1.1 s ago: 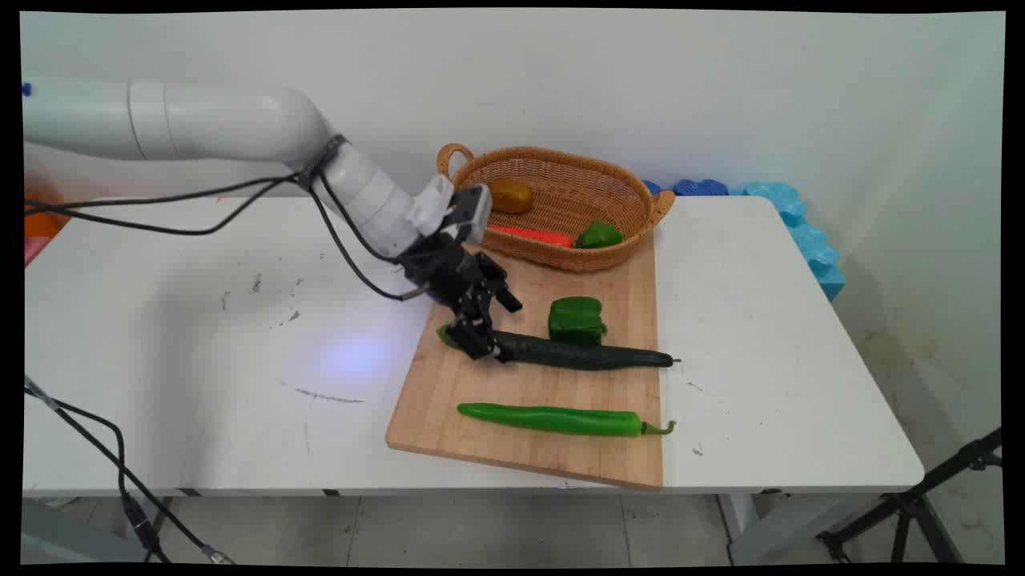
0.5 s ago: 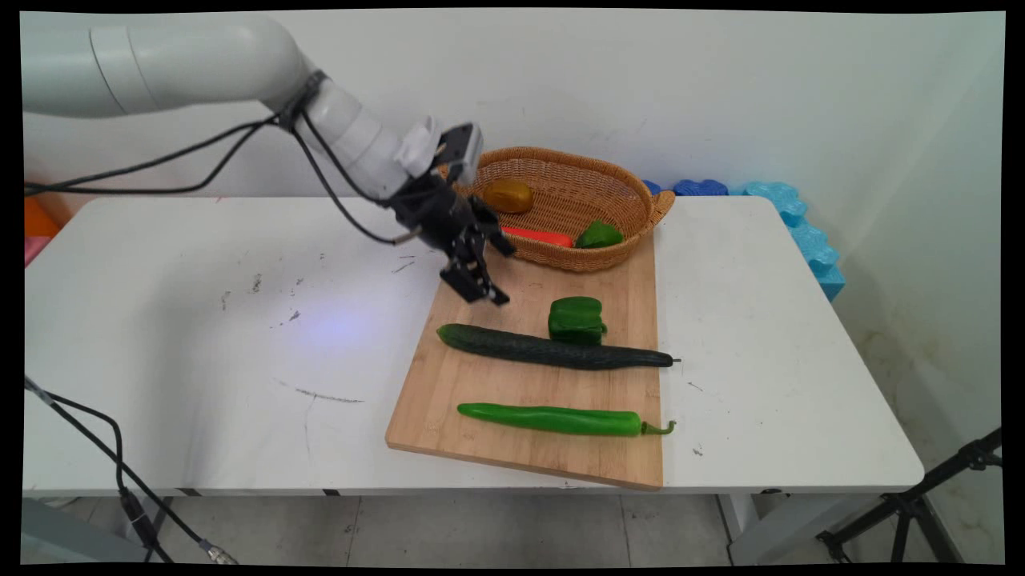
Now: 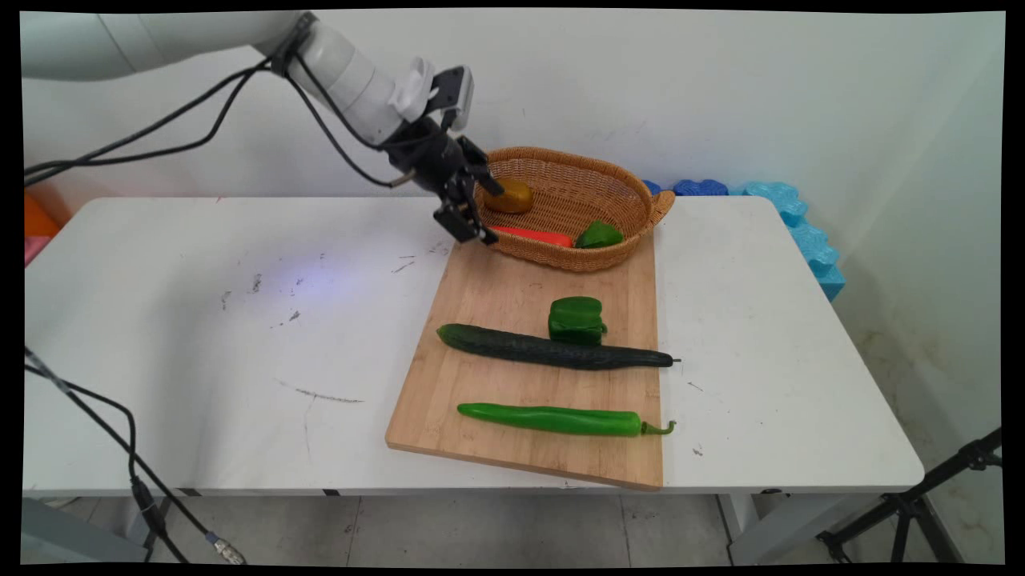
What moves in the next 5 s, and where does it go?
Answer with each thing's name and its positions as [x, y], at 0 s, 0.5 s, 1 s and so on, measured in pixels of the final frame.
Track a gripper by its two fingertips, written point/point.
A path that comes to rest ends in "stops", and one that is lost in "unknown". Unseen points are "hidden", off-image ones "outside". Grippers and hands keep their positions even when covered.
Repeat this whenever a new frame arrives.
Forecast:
brown potato: [506, 195] [506, 195] [506, 195] [506, 195] [506, 195] [506, 194] [503, 183] [501, 172] [494, 167] [486, 190] [480, 228]
black robot gripper: [492, 240]/[500, 192] [486, 201]/[495, 156] [492, 192]/[501, 147] [496, 201]/[506, 158] [500, 206]/[510, 167] [503, 209]/[514, 175] [501, 199]/[510, 167] [499, 189]/[506, 159] [493, 184]/[499, 154] [484, 209]/[489, 177] [479, 248]/[483, 214]

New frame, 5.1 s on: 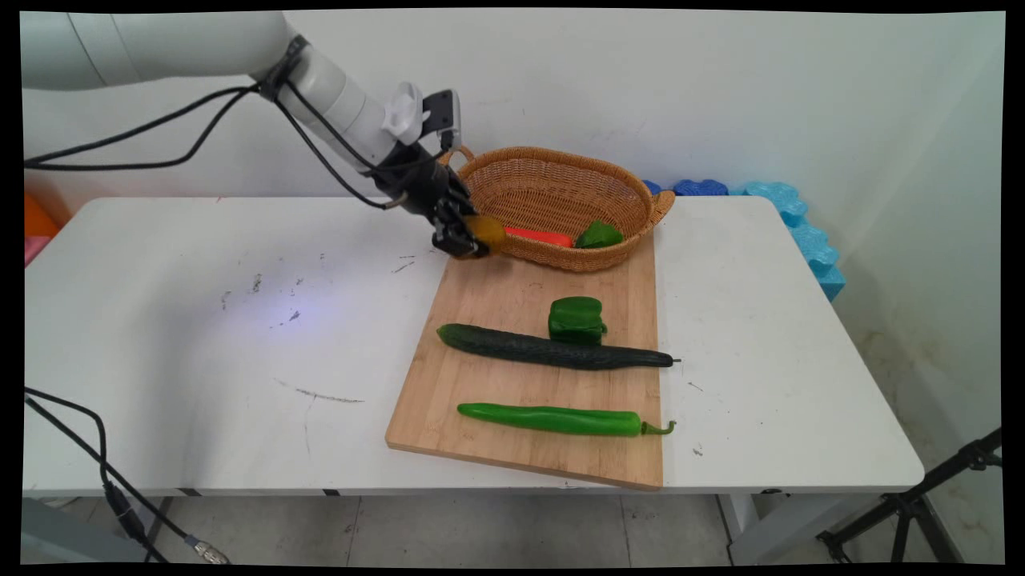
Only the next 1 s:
brown potato: [479, 234] [485, 255] [491, 276]
black robot gripper: [479, 253]/[482, 219] [485, 273]/[488, 241] [491, 294]/[494, 262]

